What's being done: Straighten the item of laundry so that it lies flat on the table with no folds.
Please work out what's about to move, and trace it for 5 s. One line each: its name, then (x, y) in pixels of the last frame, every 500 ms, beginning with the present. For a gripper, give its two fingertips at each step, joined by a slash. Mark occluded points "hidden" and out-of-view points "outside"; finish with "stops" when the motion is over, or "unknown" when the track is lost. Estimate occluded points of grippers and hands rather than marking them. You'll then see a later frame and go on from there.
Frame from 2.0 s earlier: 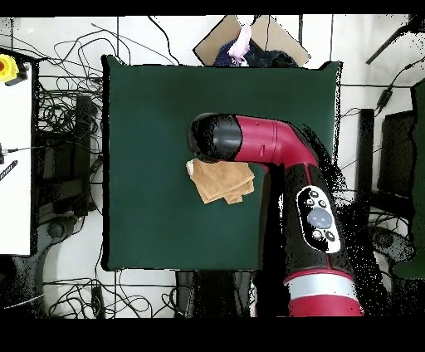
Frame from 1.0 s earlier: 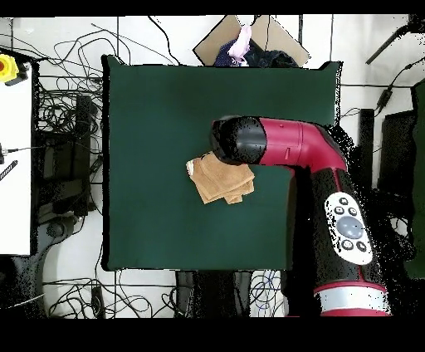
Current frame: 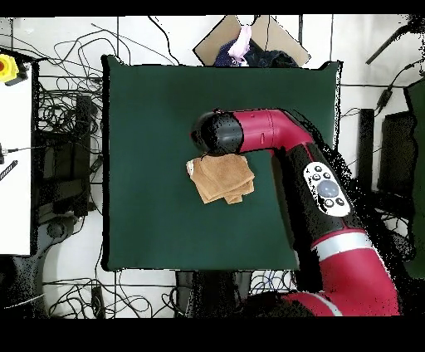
gripper: (203, 130)/(212, 121) (198, 143)/(204, 132) (197, 148)/(202, 138) (196, 153)/(202, 143) (202, 169)/(208, 160) (202, 171)/(208, 161) (202, 171)/(208, 162) (201, 176)/(207, 166) (200, 180)/(206, 171) stops

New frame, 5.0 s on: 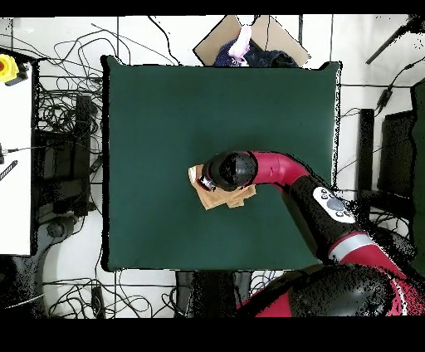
tan towel: (222, 183) (222, 185) (222, 186) (222, 187) (222, 187) (227, 185) (236, 182) (242, 178) (241, 169) (238, 156) (244, 139)
gripper: (198, 181)/(205, 172) (197, 184)/(203, 175) (196, 186)/(202, 177) (199, 182)/(199, 182) (200, 183)/(200, 183) (214, 181)/(214, 181) (228, 174)/(228, 174) (236, 168)/(236, 168) (233, 163)/(233, 163) (233, 149)/(233, 149) (242, 128)/(242, 128)

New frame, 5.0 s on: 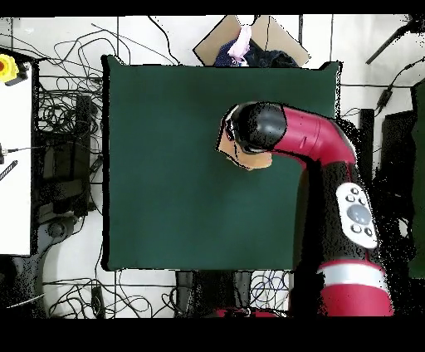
tan towel: (244, 139) (242, 128) (241, 125) (242, 127) (242, 133) (242, 133) (241, 136) (240, 142) (237, 149) stops
gripper: (242, 126)/(242, 126) (237, 108)/(237, 108) (236, 100)/(236, 100) (242, 105)/(242, 105) (243, 113)/(243, 113) (244, 110)/(244, 110) (241, 114)/(241, 114) (237, 128)/(237, 128) (231, 139)/(231, 139) (225, 138)/(225, 138) (224, 139)/(224, 139)

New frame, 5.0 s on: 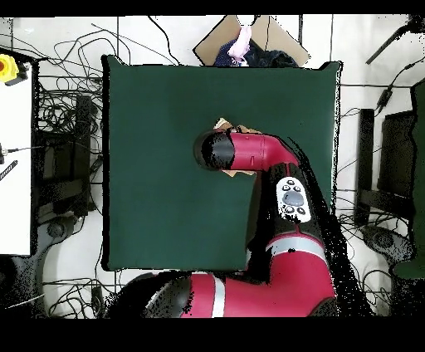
tan towel: (234, 148) (236, 149) (237, 150) (236, 152) (237, 152) (236, 153) (232, 163) (217, 171) (200, 182) (175, 178) (156, 164)
gripper: (224, 139)/(224, 139) (226, 144)/(226, 144) (223, 149)/(223, 149) (220, 158)/(220, 158) (223, 151)/(223, 151) (218, 153)/(218, 153) (219, 175)/(219, 175) (207, 189)/(207, 189) (192, 202)/(192, 202) (163, 199)/(163, 199) (127, 175)/(127, 175)

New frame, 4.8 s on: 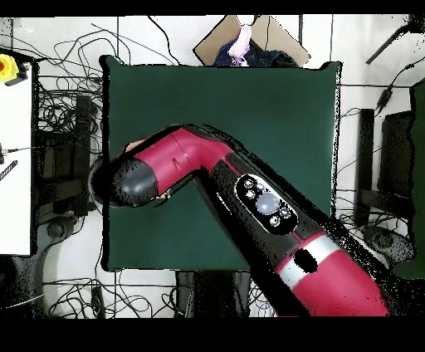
tan towel: (152, 169) (165, 152) (183, 136) (201, 128) (206, 127) (206, 128) (207, 129) (209, 128) (216, 120) (218, 120) (219, 126)
gripper: (139, 187)/(139, 187) (126, 159)/(126, 159) (157, 133)/(157, 133) (181, 119)/(181, 119) (189, 126)/(189, 126) (193, 140)/(193, 140) (193, 140)/(193, 140) (197, 138)/(197, 138) (207, 129)/(207, 129) (216, 124)/(216, 124) (218, 138)/(218, 138)

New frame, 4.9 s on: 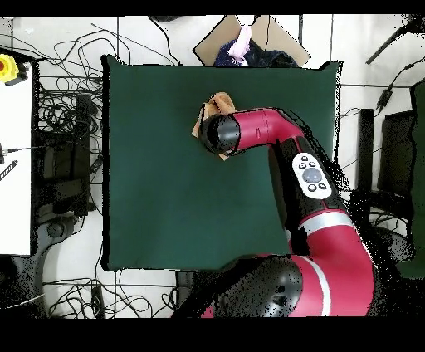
tan towel: (218, 126) (220, 131) (220, 139) (220, 148) (218, 159) (218, 165) (223, 168) (227, 167) (229, 161) (229, 158) (229, 156)
gripper: (218, 138)/(218, 138) (223, 153)/(223, 153) (222, 164)/(222, 164) (217, 178)/(217, 178) (212, 190)/(212, 190) (212, 199)/(212, 199) (223, 199)/(223, 199) (231, 198)/(231, 198) (236, 191)/(236, 191) (235, 186)/(235, 186) (235, 186)/(235, 186)

